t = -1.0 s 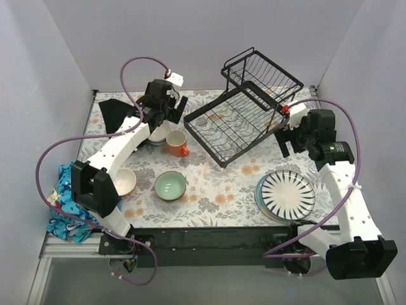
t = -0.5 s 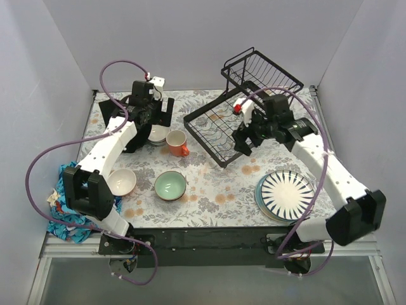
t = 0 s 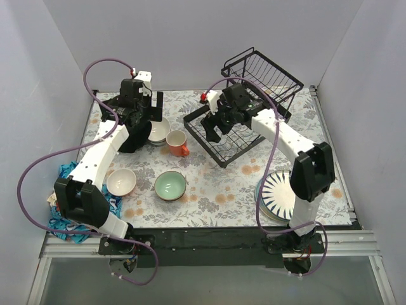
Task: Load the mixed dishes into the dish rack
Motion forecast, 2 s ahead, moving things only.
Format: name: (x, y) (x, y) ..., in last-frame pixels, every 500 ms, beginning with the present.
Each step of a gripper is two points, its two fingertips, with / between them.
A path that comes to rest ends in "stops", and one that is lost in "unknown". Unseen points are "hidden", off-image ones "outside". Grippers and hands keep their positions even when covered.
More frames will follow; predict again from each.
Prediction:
robot's left gripper: (134, 111)/(158, 113) (130, 124)/(154, 126) (131, 119)/(154, 121) (134, 113)/(157, 116) (151, 117)/(171, 125)
robot's right gripper: (207, 139)/(218, 126) (202, 150)/(210, 140) (210, 152)/(210, 152) (239, 168)/(239, 168) (250, 162)/(250, 162)

